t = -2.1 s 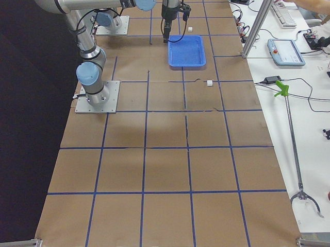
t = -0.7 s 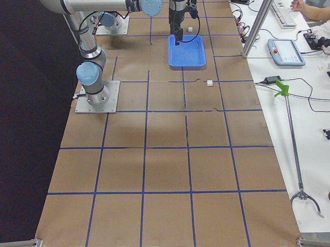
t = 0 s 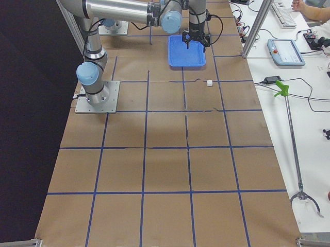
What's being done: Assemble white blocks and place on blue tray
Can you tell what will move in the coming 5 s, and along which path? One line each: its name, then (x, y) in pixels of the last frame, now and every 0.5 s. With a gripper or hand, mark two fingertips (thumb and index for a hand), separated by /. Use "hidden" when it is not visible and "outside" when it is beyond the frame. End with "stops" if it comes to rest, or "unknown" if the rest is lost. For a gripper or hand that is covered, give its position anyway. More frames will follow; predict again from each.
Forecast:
white block: hidden hidden hidden (190, 29) (187, 37) (184, 44) (184, 47) (184, 50) (184, 51) hidden hidden
right gripper: (188, 49)/(204, 52) (199, 55)/(216, 56) (207, 61)/(223, 60) (209, 71)/(223, 70) (207, 78)/(220, 77) (206, 82)/(216, 81) (206, 83)/(215, 82) (207, 83)/(214, 83) (205, 80)/(211, 79) (199, 71)/(205, 70) (193, 62)/(200, 61)
left gripper: outside outside (191, 27)/(192, 23) (190, 30)/(191, 27) (185, 37)/(189, 36) (180, 44)/(187, 44) (180, 47)/(188, 47) (179, 49)/(189, 49) (177, 44)/(189, 44) (172, 27)/(184, 26) (167, 10)/(180, 9)

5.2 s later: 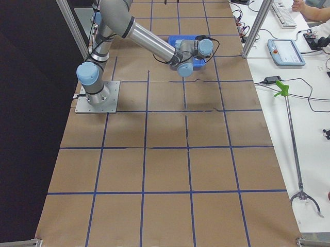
right gripper: (191, 59)/(197, 58) (187, 56)/(193, 56) (182, 53)/(188, 53) (181, 52)/(187, 52) (180, 51)/(187, 51) (180, 52)/(187, 52) (180, 52)/(187, 52) (180, 52)/(187, 52) (180, 52)/(187, 52) (180, 52)/(187, 52) (179, 52)/(190, 55)
human hand: (294, 7)/(292, 4) (294, 6)/(293, 4) (294, 6)/(293, 3) (294, 6)/(293, 3) (295, 7)/(294, 3) (294, 9)/(292, 6) (293, 12)/(290, 8) (292, 14)/(289, 10) (292, 15)/(290, 11) (293, 15)/(290, 12) (297, 14)/(293, 10)

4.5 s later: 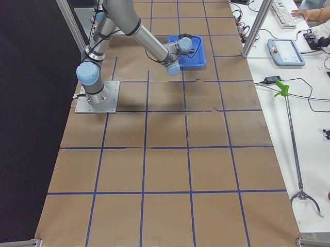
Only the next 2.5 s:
right gripper: (180, 52)/(187, 52) (179, 52)/(190, 55) (179, 52)/(189, 54) (179, 52)/(186, 51) (179, 52)/(183, 48) (176, 49)/(179, 44)
human hand: (293, 15)/(290, 12) (297, 14)/(293, 10) (298, 14)/(295, 10) (299, 15)/(296, 11) stops

